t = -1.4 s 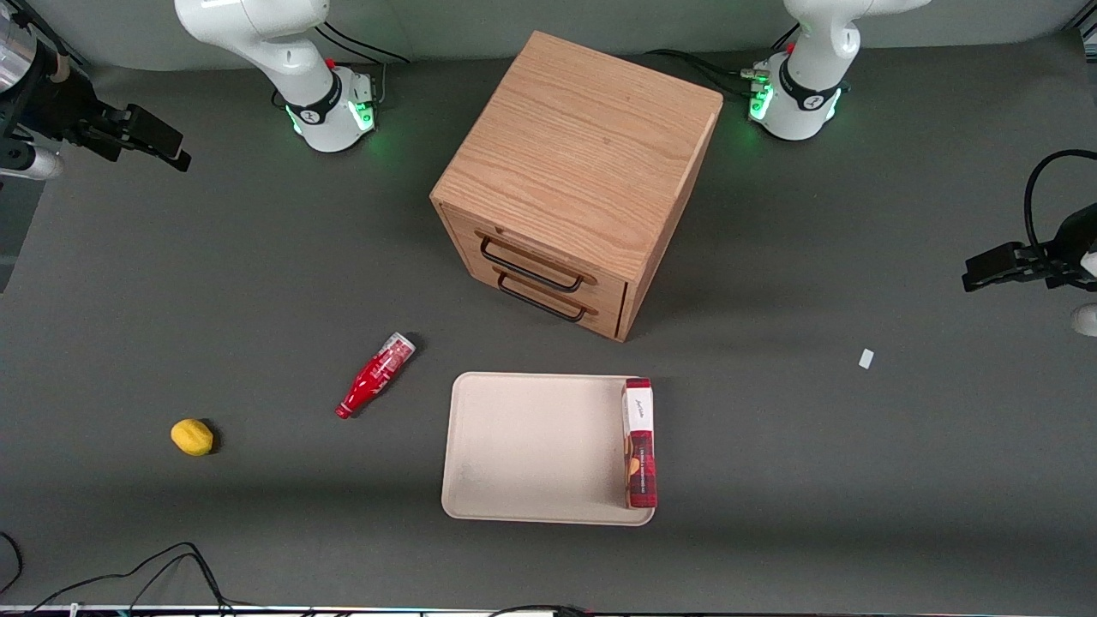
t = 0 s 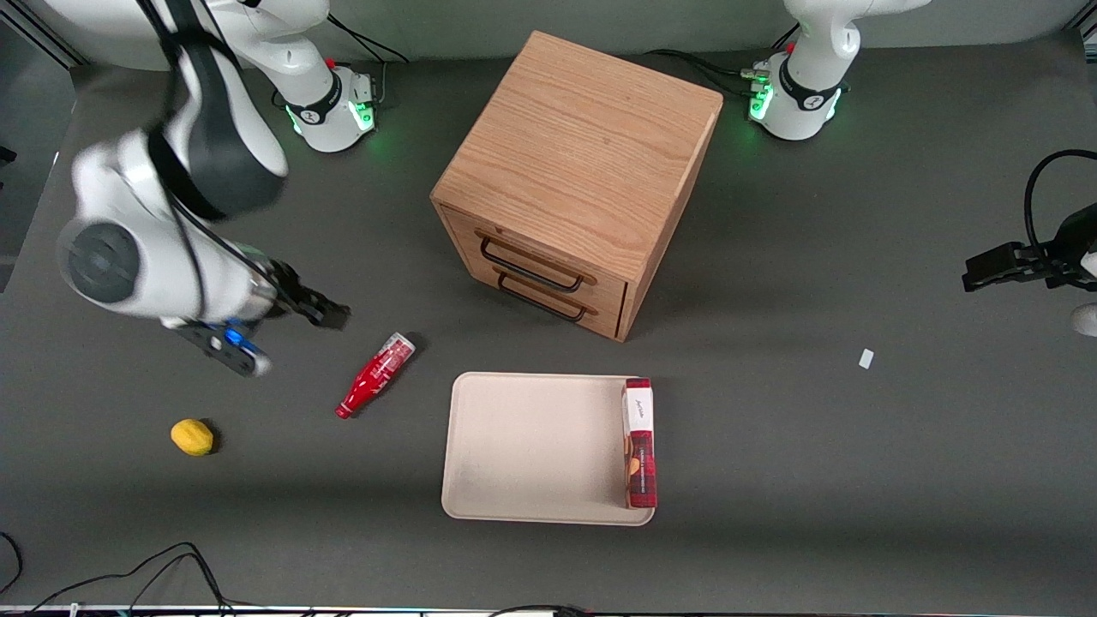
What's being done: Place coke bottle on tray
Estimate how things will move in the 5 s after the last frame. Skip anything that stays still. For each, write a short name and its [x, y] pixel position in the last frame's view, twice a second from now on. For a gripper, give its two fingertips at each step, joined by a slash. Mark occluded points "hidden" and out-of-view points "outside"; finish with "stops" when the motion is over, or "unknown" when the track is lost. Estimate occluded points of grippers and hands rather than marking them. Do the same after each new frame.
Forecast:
red coke bottle: [377, 374] [377, 374] [377, 374] [377, 374] [370, 377] [337, 377] [249, 361] [321, 373] [388, 397] [434, 423] [465, 442]
gripper: [297, 282]/[344, 311] [348, 337]/[384, 366] [362, 352]/[394, 381] [366, 359]/[397, 387] [372, 367]/[391, 383] [336, 369]/[359, 383] [233, 358]/[268, 361] [308, 354]/[345, 345] [415, 426]/[445, 427] [456, 433]/[481, 436] [459, 438]/[484, 441]

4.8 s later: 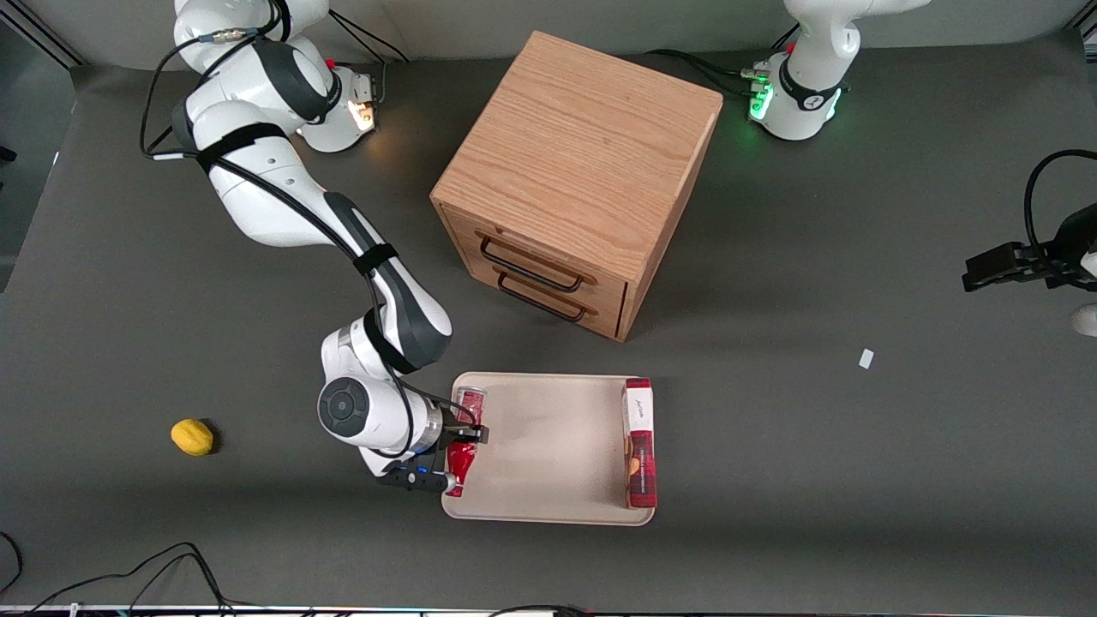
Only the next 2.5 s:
gripper: [458, 436]/[483, 439] [456, 439]/[490, 443] [450, 439]/[493, 444] [441, 454]/[487, 458] [339, 367]/[399, 370] [164, 240]/[233, 251]

